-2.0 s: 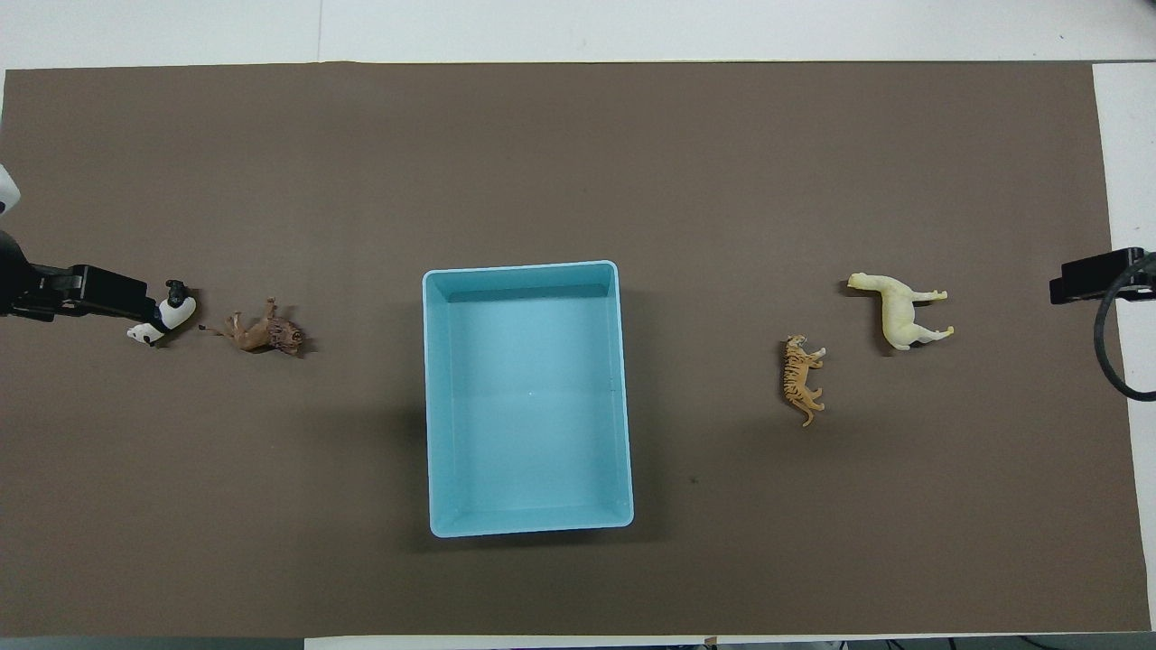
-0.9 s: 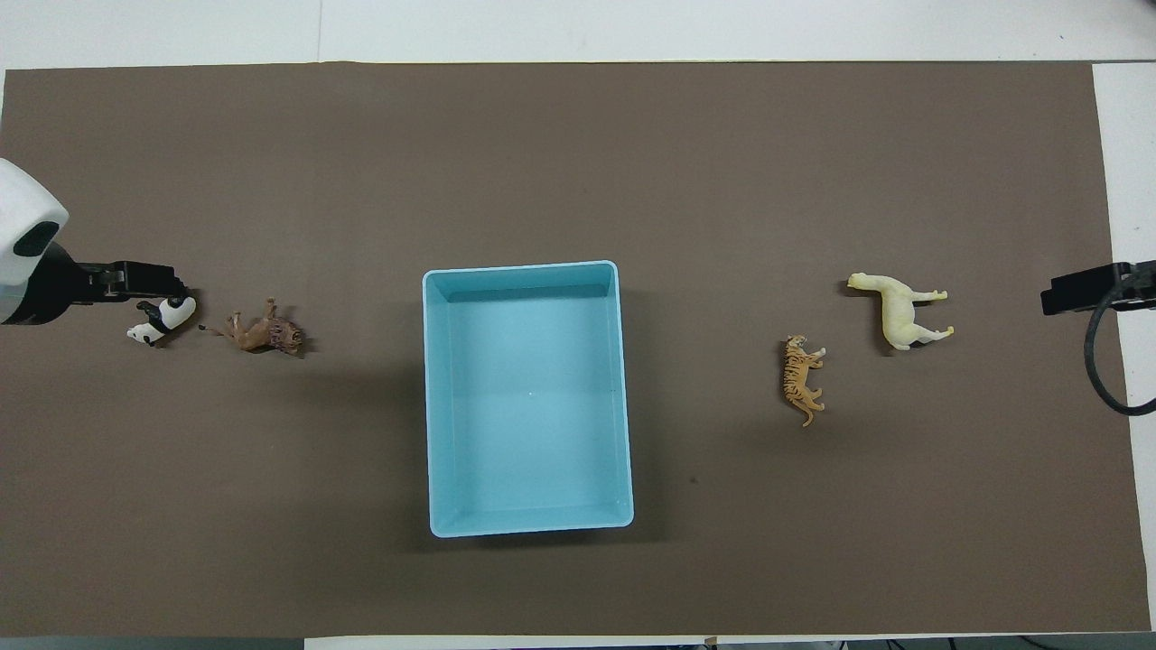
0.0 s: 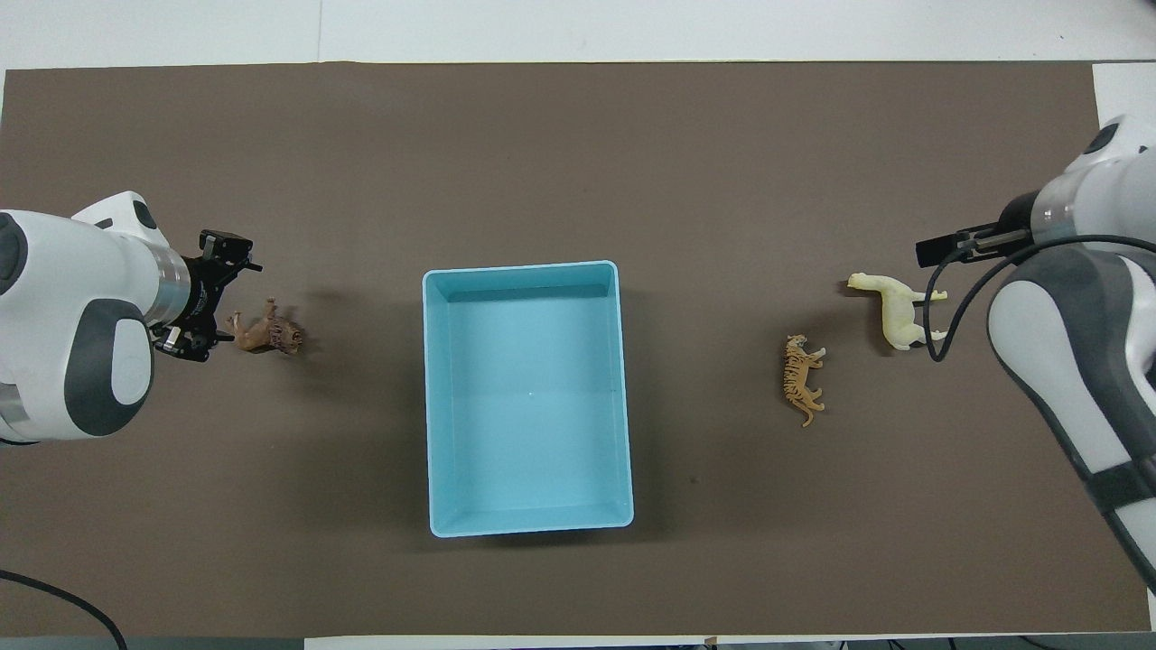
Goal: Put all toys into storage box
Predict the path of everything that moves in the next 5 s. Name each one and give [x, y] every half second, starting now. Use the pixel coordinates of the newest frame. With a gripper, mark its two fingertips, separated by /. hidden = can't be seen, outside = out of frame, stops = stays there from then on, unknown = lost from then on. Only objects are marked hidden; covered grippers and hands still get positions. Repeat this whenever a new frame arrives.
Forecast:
brown toy lion: [267, 334] [267, 334] [267, 334] [267, 334] [267, 334] [267, 334] [266, 312] [268, 279] [278, 272] hidden hidden
cream toy llama: [898, 311] [898, 311] [898, 311] [898, 311] [884, 284] [844, 209] [705, 195] [531, 270] [493, 367] [479, 404] hidden
robot's left gripper: [249, 266]/[224, 330] [278, 297]/[249, 356] [290, 308]/[259, 364] [288, 305]/[261, 359] [296, 305]/[272, 358] [297, 320]/[287, 343] [287, 295]/[276, 319] [306, 262]/[291, 287] [307, 258]/[292, 283] [433, 273]/[415, 298] [564, 367]/[543, 387]
robot's right gripper: [1003, 240]/[927, 255] [944, 264]/[879, 276] [933, 295]/[870, 306] [926, 312]/[867, 322] [908, 312]/[881, 314] [898, 216]/[867, 212] [693, 195]/[662, 180] [520, 286]/[488, 264] [575, 324]/[507, 283] [827, 229]/[748, 211] [852, 274]/[780, 268]

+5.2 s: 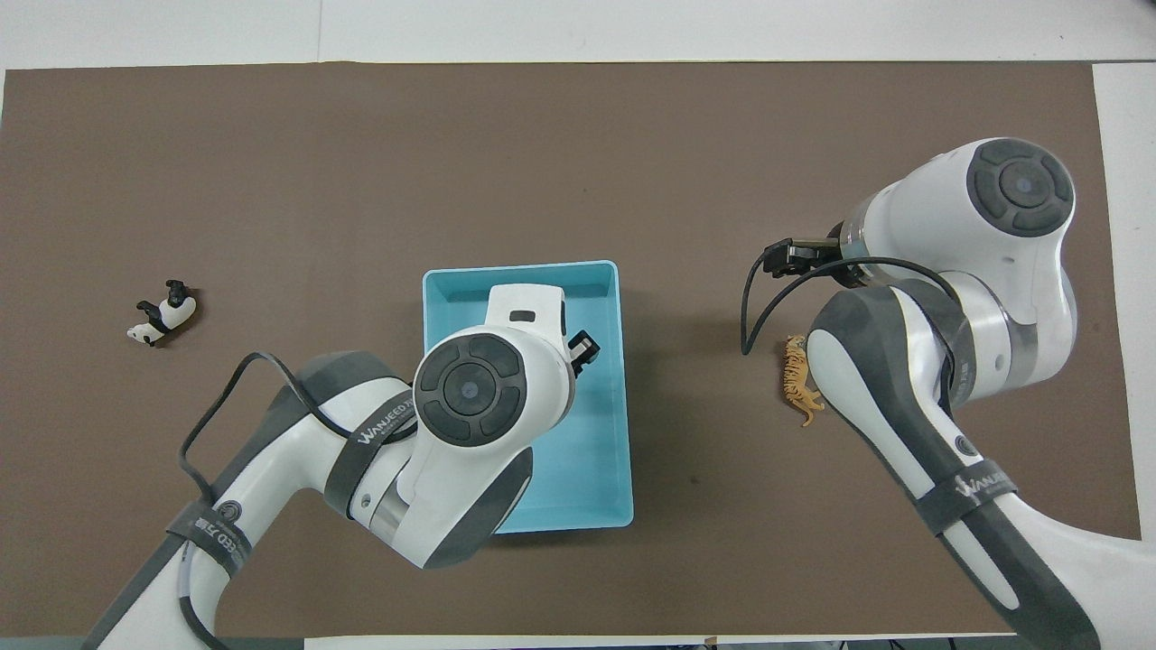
black and white toy panda: [164, 316] [164, 316] [164, 316] [164, 316] [164, 316] [166, 309] [169, 300] [172, 290] [248, 276] hidden [536, 417]
orange toy tiger: [800, 377] [800, 377] [800, 377] [800, 377] [800, 377] [801, 375] [803, 372] [805, 369] [806, 368] [818, 332] [758, 297]
robot's left gripper: [570, 381]/[540, 408] [459, 309]/[395, 352] [216, 263]/[141, 278] [169, 287]/[98, 274] [172, 317]/[108, 300] [181, 331]/[118, 315] [178, 335]/[134, 324] [179, 321]/[157, 318] [320, 298]/[296, 303] [535, 386]/[511, 393] [516, 363]/[446, 393]
robot's right gripper: [847, 298]/[776, 293] [848, 338]/[781, 321] [845, 363]/[782, 343] [840, 371]/[778, 351] [823, 367]/[787, 356] [822, 324]/[812, 321] [827, 339]/[807, 334] [847, 369]/[785, 353] [828, 375]/[786, 364] [819, 351]/[798, 346] [787, 285]/[763, 276]

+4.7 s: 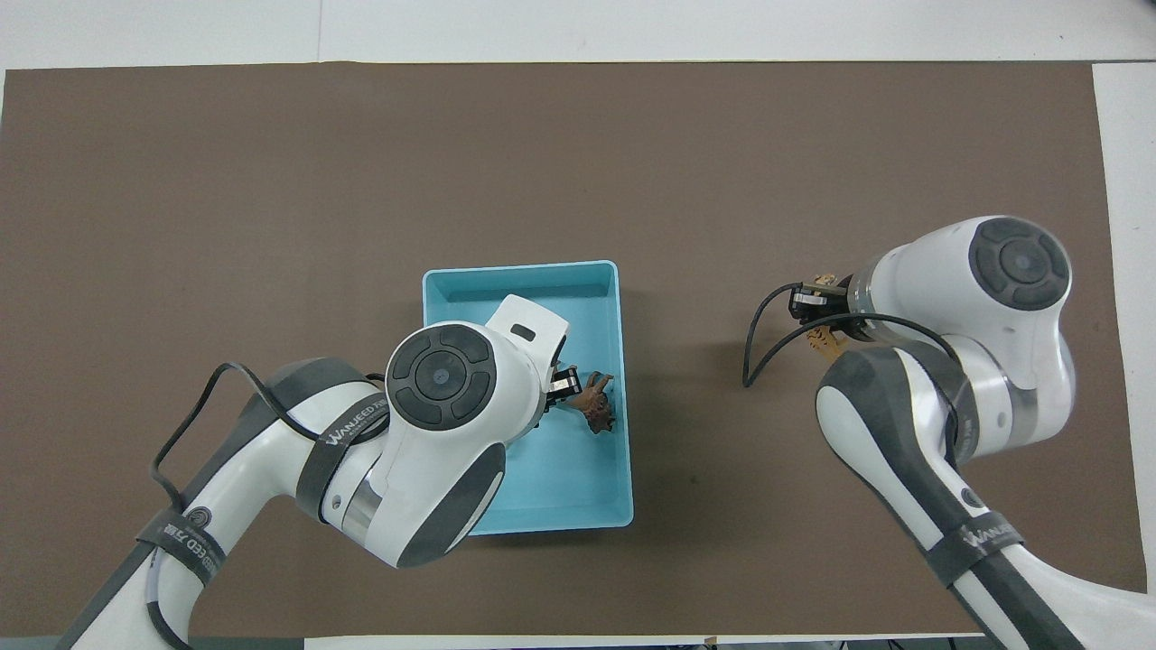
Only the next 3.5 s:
orange toy tiger: [824, 316] [728, 291] [658, 333] [588, 376] [562, 392] stops
robot's left gripper: [545, 396]/[510, 407] [445, 334]/[374, 368] [182, 340]/[91, 357] [156, 334]/[56, 343] [124, 311]/[24, 321] [125, 303]/[25, 312] [131, 299]/[31, 307] [126, 286]/[26, 295]
robot's right gripper: [829, 324]/[806, 319] [720, 296]/[697, 285] [570, 381]/[535, 361] [685, 361]/[609, 324] [1039, 277]/[943, 263] [1123, 318]/[1022, 312] [1106, 341]/[1005, 338] [1117, 323]/[1016, 321]

